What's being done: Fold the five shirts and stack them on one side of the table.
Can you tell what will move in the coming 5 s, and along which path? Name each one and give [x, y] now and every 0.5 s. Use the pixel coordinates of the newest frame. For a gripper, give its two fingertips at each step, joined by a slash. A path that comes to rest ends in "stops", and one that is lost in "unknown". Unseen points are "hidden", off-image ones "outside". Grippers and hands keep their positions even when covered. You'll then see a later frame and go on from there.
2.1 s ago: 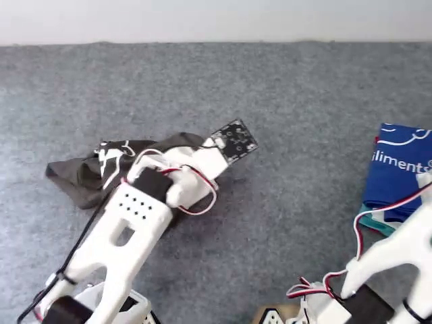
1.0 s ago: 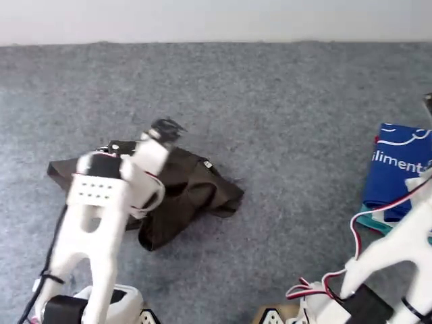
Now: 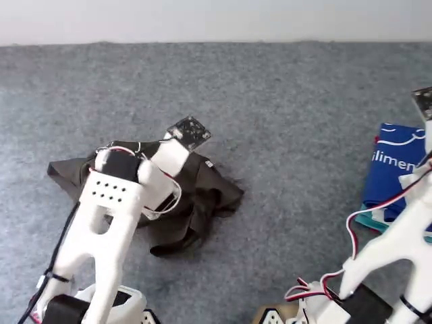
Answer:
dark olive printed T-shirt: [151, 188] [152, 189] [155, 189] [156, 191] [157, 192] [157, 192] [157, 192] [155, 189] [158, 179] [158, 164] [147, 155]
left gripper: [169, 189]/[154, 206] [208, 206]/[194, 224] [252, 208]/[238, 226] [223, 212]/[210, 231] [201, 229]/[191, 246] [199, 236]/[193, 246] [199, 238]/[194, 242] [206, 227]/[201, 232] [196, 172]/[191, 177] [195, 124]/[188, 129] [153, 102]/[145, 108]
right gripper: [407, 184]/[416, 192] [405, 182]/[414, 191] [405, 182]/[414, 191] [405, 182]/[414, 191] [405, 182]/[414, 191] [405, 182]/[414, 191] [405, 182]/[414, 191] [405, 182]/[414, 191] [405, 182]/[414, 191] [394, 186]/[403, 196] [347, 177]/[355, 189]

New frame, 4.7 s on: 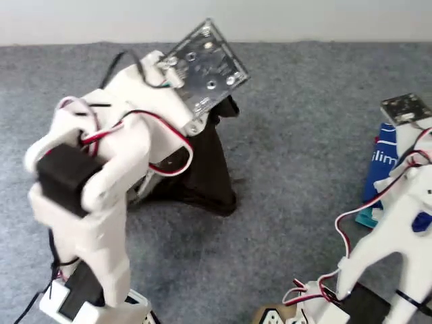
dark olive printed T-shirt: [157, 159] [141, 153] [126, 155] [118, 164] [114, 169] [108, 173] [105, 176] [105, 176] [111, 165] [138, 173] [164, 181]
left gripper: [197, 110]/[189, 116] [124, 96]/[116, 102] [62, 98]/[55, 104] [37, 115]/[29, 119] [19, 130]/[12, 136] [8, 142]/[2, 147] [6, 147]/[1, 153] [6, 146]/[1, 152] [7, 142]/[1, 148] [38, 161]/[32, 165] [70, 179]/[63, 183]
right gripper: [388, 188]/[397, 198] [320, 170]/[328, 183] [244, 158]/[253, 174] [179, 161]/[192, 178] [196, 166]/[207, 183] [193, 161]/[205, 179] [168, 157]/[182, 176] [173, 169]/[178, 176] [200, 138]/[205, 143] [209, 142]/[216, 150] [219, 146]/[226, 156]

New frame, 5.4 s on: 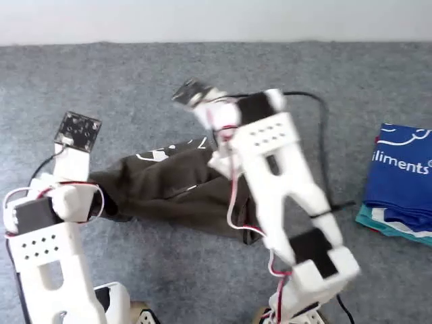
dark olive printed T-shirt: [186, 188] [189, 188] [193, 188] [194, 188] [194, 188] [194, 188] [194, 188] [194, 182] [179, 157] [162, 139] [161, 145]
left gripper: [95, 193]/[88, 196] [97, 195]/[90, 199] [99, 198]/[92, 201] [100, 198]/[93, 202] [100, 198]/[93, 202] [100, 198]/[93, 202] [100, 198]/[93, 202] [97, 192]/[90, 195] [59, 144]/[51, 148] outside outside
right gripper: [226, 150]/[234, 161] [221, 156]/[231, 169] [216, 163]/[227, 177] [215, 166]/[227, 180] [213, 172]/[225, 186] [210, 180]/[220, 191] [215, 183]/[221, 189] [226, 154]/[231, 159] [267, 111]/[274, 113] [325, 87]/[334, 83] [350, 95]/[359, 89]

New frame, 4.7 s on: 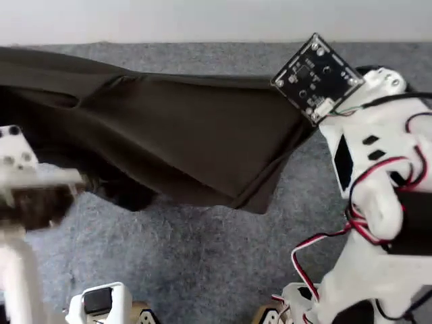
dark olive printed T-shirt: [155, 132] [164, 153] [174, 175] [178, 193] [160, 159] [171, 170] [165, 153] [176, 171] [186, 176] [195, 175] [199, 163]
left gripper: outside outside outside outside outside outside outside outside outside [90, 67]/[83, 63] [90, 45]/[83, 40]
right gripper: [348, 77]/[358, 71] [350, 107]/[361, 102] [353, 138]/[363, 132] [389, 127]/[400, 121] [364, 120]/[375, 115] [373, 100]/[384, 95] [367, 98]/[377, 92] [401, 124]/[412, 119] [380, 113]/[390, 107] [343, 91]/[351, 86] [313, 66]/[320, 61]

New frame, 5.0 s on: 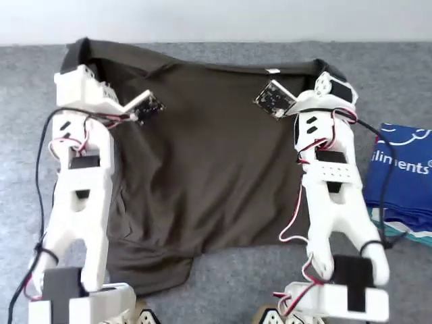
dark olive printed T-shirt: [199, 163] [199, 165] [196, 190] [194, 206] [194, 210] [194, 213] stops
left gripper: [90, 45]/[83, 40] [94, 52]/[87, 49] [100, 133]/[93, 131] [105, 196]/[98, 196] [108, 221]/[101, 223] [110, 224]/[101, 227] [114, 222]/[99, 227] [120, 232]/[105, 242] [126, 241]/[112, 257] [135, 247]/[122, 265] [134, 243]/[120, 263]
right gripper: [313, 66]/[320, 61] [309, 80]/[317, 75] [303, 139]/[309, 138] [298, 185]/[305, 188] [300, 211]/[306, 214] [304, 223]/[310, 227] [305, 221]/[311, 225] [305, 221]/[311, 224] [305, 220]/[311, 223] [305, 221]/[312, 225] [306, 215]/[316, 223]

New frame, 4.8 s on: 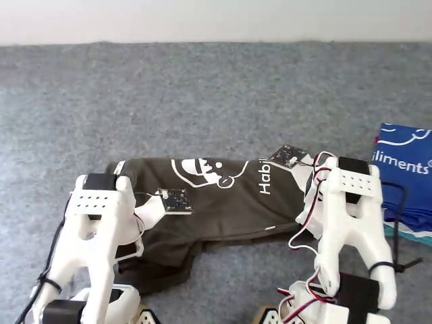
dark olive printed T-shirt: [196, 213] [197, 213] [198, 214] [199, 214] [200, 212] [201, 208] stops
left gripper: [135, 247]/[122, 266] [133, 238]/[117, 259] [103, 237]/[88, 257] [67, 238]/[53, 257] [45, 238]/[32, 257] outside outside outside outside outside outside
right gripper: [304, 221]/[313, 227] [309, 206]/[322, 216] [302, 190]/[316, 202] [293, 174]/[306, 187] [281, 160]/[294, 173] [266, 147]/[279, 160] [241, 154]/[255, 165] [179, 240]/[195, 247] [152, 268]/[169, 272] [150, 269]/[159, 271] [147, 263]/[154, 265]

